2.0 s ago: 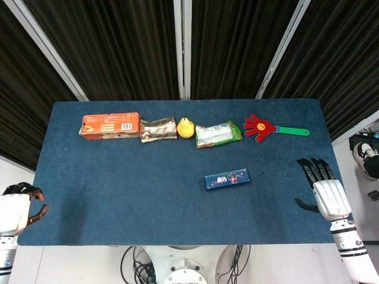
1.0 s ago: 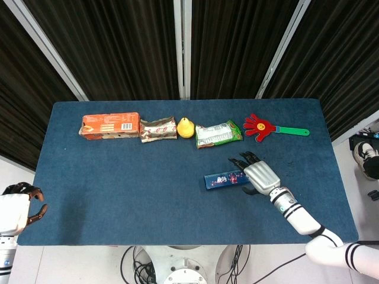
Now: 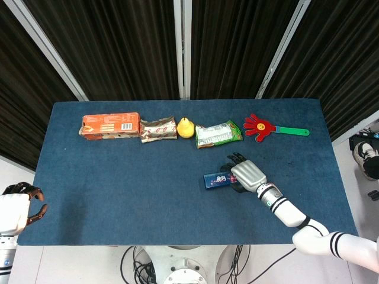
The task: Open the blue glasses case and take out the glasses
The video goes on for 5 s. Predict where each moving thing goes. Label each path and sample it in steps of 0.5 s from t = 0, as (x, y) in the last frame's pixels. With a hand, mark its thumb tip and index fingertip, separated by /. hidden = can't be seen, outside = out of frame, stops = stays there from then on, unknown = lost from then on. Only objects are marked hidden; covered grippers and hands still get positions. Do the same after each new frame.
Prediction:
blue glasses case: (226, 178) (220, 180) (216, 176) (215, 174) (214, 169) (214, 169) (192, 174) (184, 176) (187, 175) (198, 168) (204, 166)
thin-framed glasses: hidden hidden hidden (217, 176) (217, 176) (217, 176) (197, 181) (189, 183) (192, 181) (206, 172) (212, 166)
right robot hand: (231, 184)/(221, 169) (226, 184)/(215, 170) (220, 177)/(206, 160) (212, 169)/(197, 148) (224, 171)/(209, 151) (246, 169)/(235, 153) (215, 168)/(205, 158) (187, 188)/(167, 174) (175, 200)/(156, 189) (204, 195)/(187, 184) (236, 175)/(221, 160)

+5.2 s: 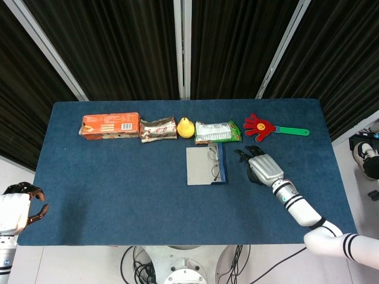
blue glasses case: (206, 165) (200, 170) (179, 189) (178, 195) (190, 193) (201, 192) (203, 192) (203, 192) (203, 190) (203, 183) (200, 172)
thin-framed glasses: (214, 163) (207, 166) (181, 178) (175, 185) (187, 183) (197, 182) (198, 182) (198, 182) (199, 180) (198, 174) (197, 169)
right robot hand: (248, 167)/(235, 151) (218, 164)/(210, 150) (189, 177)/(172, 159) (188, 188)/(168, 163) (201, 180)/(185, 158) (211, 175)/(197, 156) (204, 177)/(192, 162) (199, 178)/(190, 166) (200, 176)/(192, 167) (198, 170)/(192, 161) (197, 162)/(191, 153)

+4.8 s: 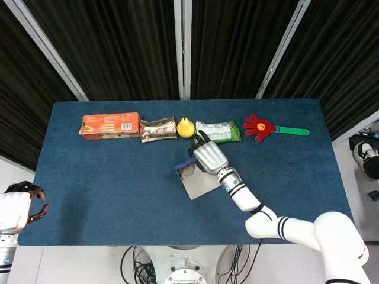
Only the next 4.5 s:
thin-framed glasses: (196, 167) (198, 171) (200, 177) (201, 178) (201, 178) (199, 180) (186, 192) (168, 204) stops
right robot hand: (197, 163)/(190, 155) (197, 159)/(191, 150) (198, 165)/(185, 142) (202, 173)/(194, 159) (203, 178)/(199, 171) (200, 179)/(197, 175) (186, 189)/(183, 184) (184, 195)/(174, 182) (242, 188)/(231, 160) (294, 196)/(295, 159)

